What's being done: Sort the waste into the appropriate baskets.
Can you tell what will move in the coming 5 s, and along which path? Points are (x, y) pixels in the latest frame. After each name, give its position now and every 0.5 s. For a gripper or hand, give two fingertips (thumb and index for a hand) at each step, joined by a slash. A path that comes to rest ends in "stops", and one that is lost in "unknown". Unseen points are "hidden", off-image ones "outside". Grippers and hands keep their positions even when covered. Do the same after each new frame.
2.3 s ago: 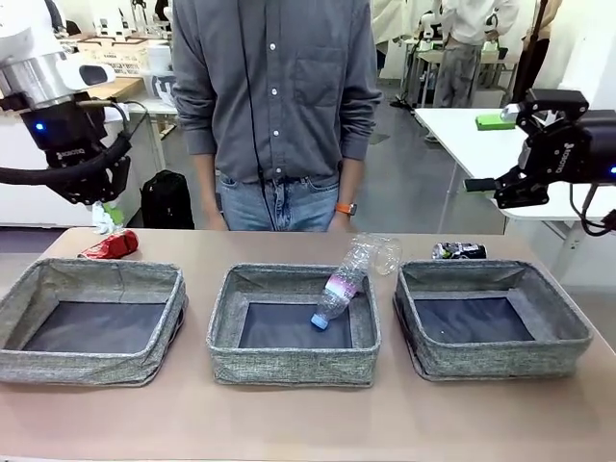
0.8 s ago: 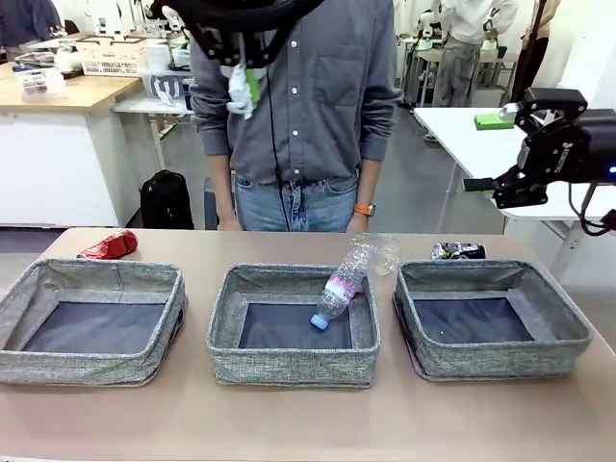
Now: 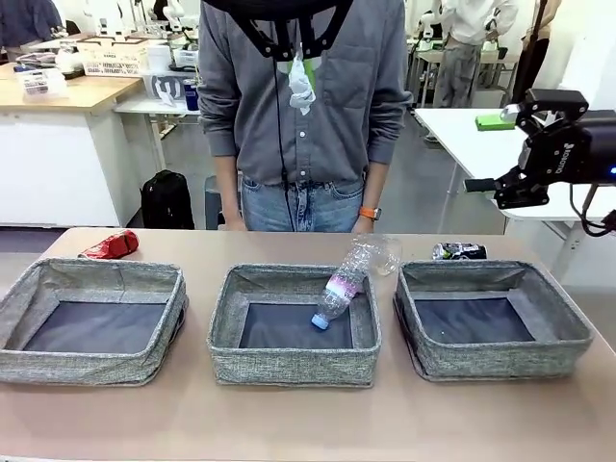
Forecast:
crumpled white tissue: (300, 86) (299, 86) (299, 86) (299, 86) (299, 86) (299, 86) (245, 120) (134, 219) (76, 299) (79, 304) (109, 340)
hand on the left: (247, 245)/(241, 259) (247, 245)/(241, 259) (247, 245)/(241, 259) (219, 238)/(199, 253) (190, 230)/(157, 248) (173, 225)/(132, 244) stops
robot's left gripper: (310, 93)/(301, 94) (310, 94)/(300, 95) (310, 94)/(300, 95) (310, 94)/(300, 95) (310, 94)/(300, 95) (310, 94)/(300, 95) (286, 115)/(278, 116) (126, 213)/(118, 215) (71, 311)/(63, 314) (89, 301)/(58, 314) (102, 285)/(63, 301)

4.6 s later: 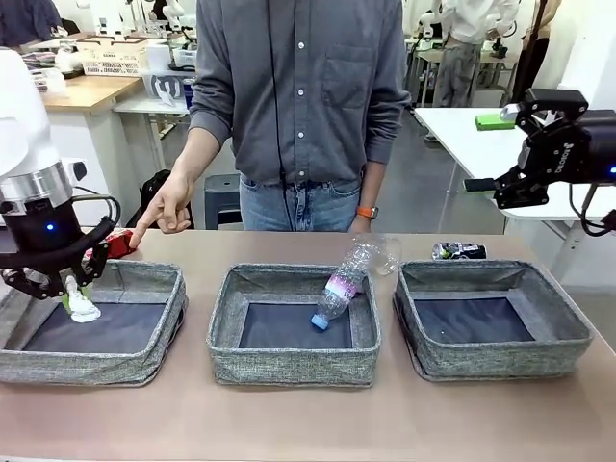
crumpled white tissue: (81, 302) (115, 349) stops
hand on the left: (172, 227)/(132, 246) (171, 227)/(132, 246) (211, 220)/(194, 234) (251, 214)/(257, 222) (237, 227)/(236, 239) (222, 241)/(216, 255) (227, 241)/(220, 255) (247, 242)/(241, 256) stops
hand on the right: (347, 245)/(353, 259) (347, 245)/(353, 259) (344, 245)/(349, 259) (340, 245)/(345, 259) (333, 244)/(338, 257) (325, 243)/(331, 256) (330, 243)/(336, 256) (341, 238)/(346, 252) (341, 218)/(355, 237) (342, 198)/(363, 223) (341, 190)/(366, 215)
robot's left gripper: (90, 298)/(60, 310) (105, 281)/(60, 300) (137, 255)/(80, 284) (184, 149)/(153, 202) (156, 96)/(164, 167) (174, 103)/(169, 170) stops
robot's right gripper: (463, 184)/(474, 125) (463, 184)/(474, 125) (463, 184)/(474, 125) (463, 184)/(474, 125) (463, 185)/(474, 125) (463, 184)/(474, 125) (463, 184)/(474, 125) (463, 184)/(474, 125) (463, 184)/(474, 125) (463, 184)/(474, 125) (458, 218)/(450, 176)

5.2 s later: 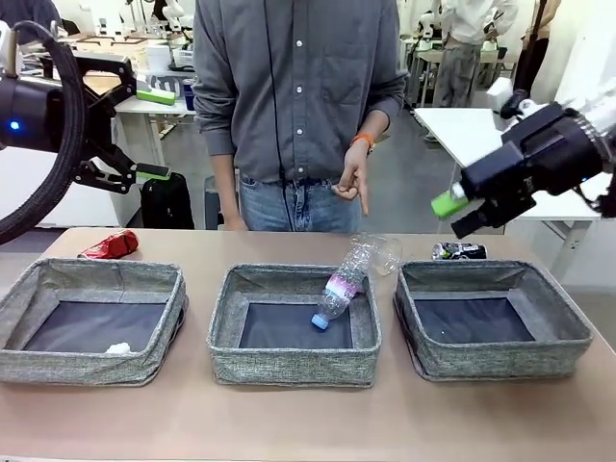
clear plastic cup: (376, 253) (376, 253) (376, 253) (376, 253) (376, 254) (376, 254) (376, 255) (375, 255) (374, 256) (379, 253) (390, 246)
robot's right gripper: (454, 233)/(435, 211) (462, 236)/(441, 225) (416, 203)/(390, 211) (392, 210)/(366, 224) (410, 206)/(382, 220) (394, 218)/(367, 231) (388, 236)/(363, 249) (386, 245)/(362, 258) (383, 249)/(364, 259) stops

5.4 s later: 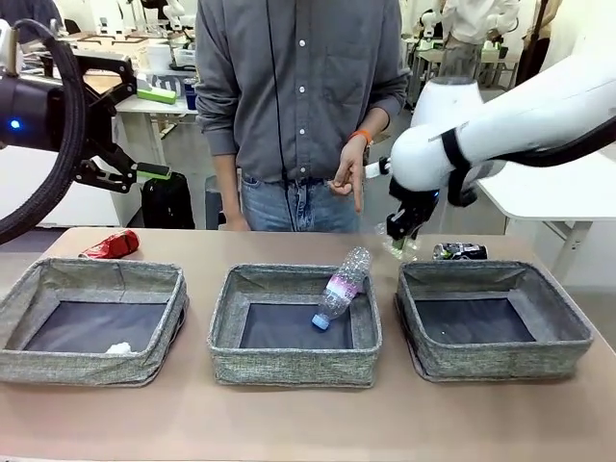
clear plastic cup: (398, 242) (406, 228) (413, 214) (406, 191) (344, 129) (323, 88) (326, 74) stops
hand on the left: (250, 241)/(244, 256) (241, 241)/(235, 256) (232, 241)/(226, 255) (226, 240)/(219, 255) (231, 240)/(224, 254) (243, 240)/(236, 255) (253, 241)/(246, 256) stops
hand on the right: (336, 185)/(358, 211) (335, 204)/(351, 226) (334, 223)/(344, 241) (333, 239)/(339, 253) (335, 239)/(341, 254) (342, 241)/(348, 256) (349, 243)/(355, 257) (351, 243)/(357, 257) (336, 232)/(343, 245) (308, 208)/(312, 232) (294, 215)/(307, 245)
robot's right gripper: (414, 232)/(400, 240) (432, 195)/(412, 200) (428, 215)/(407, 218) (419, 179)/(395, 182) (359, 126)/(327, 125) (342, 93)/(307, 90) stops

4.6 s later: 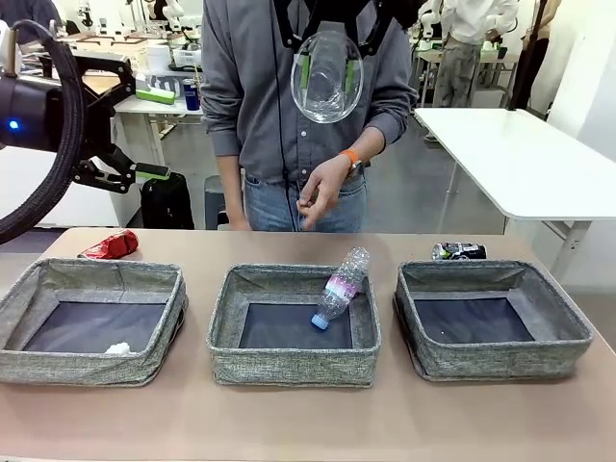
clear plastic cup: (327, 75) (327, 75) (327, 75) (317, 108) (294, 260) (297, 261) (301, 263) (290, 332) (259, 326) (265, 324) (265, 324)
hand on the left: (253, 242)/(246, 256) (254, 242)/(247, 256) (254, 242)/(247, 256) (253, 242)/(246, 256) (253, 242)/(246, 256) (253, 242)/(246, 256) (253, 242)/(246, 256) (253, 242)/(246, 256) (250, 242)/(243, 256) (240, 242)/(233, 256) (230, 242)/(223, 256)
hand on the right: (301, 202)/(305, 229) (293, 218)/(307, 249) (294, 218)/(308, 248) (293, 217)/(308, 247) (293, 217)/(308, 247) (293, 217)/(308, 247) (293, 217)/(308, 247) (293, 217)/(308, 247) (300, 217)/(312, 242) (332, 228)/(339, 242) (338, 239)/(344, 253)
robot's right gripper: (343, 90)/(308, 87) (343, 90)/(308, 87) (343, 90)/(308, 87) (324, 124)/(292, 122) (301, 257)/(272, 254) (303, 271)/(277, 269) (310, 266)/(274, 262) (322, 262)/(271, 255) (328, 262)/(278, 255) (338, 226)/(296, 191) (341, 204)/(339, 137)

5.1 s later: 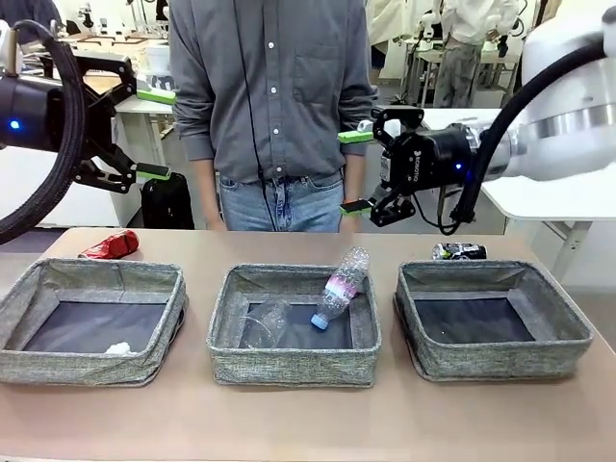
hand on the left: (228, 242)/(221, 256) (231, 242)/(225, 256) (248, 238)/(242, 251) (240, 218)/(230, 228) (177, 208)/(143, 220) (177, 212)/(145, 225) stops
robot's left gripper: (172, 101)/(168, 169) (172, 101)/(168, 169) (172, 101)/(168, 169) (172, 101)/(168, 169) (172, 101)/(168, 169) (174, 109)/(165, 169) (179, 219)/(146, 222) (98, 227)/(63, 196) (111, 232)/(77, 201) (113, 227)/(99, 194) (120, 240)/(110, 214)

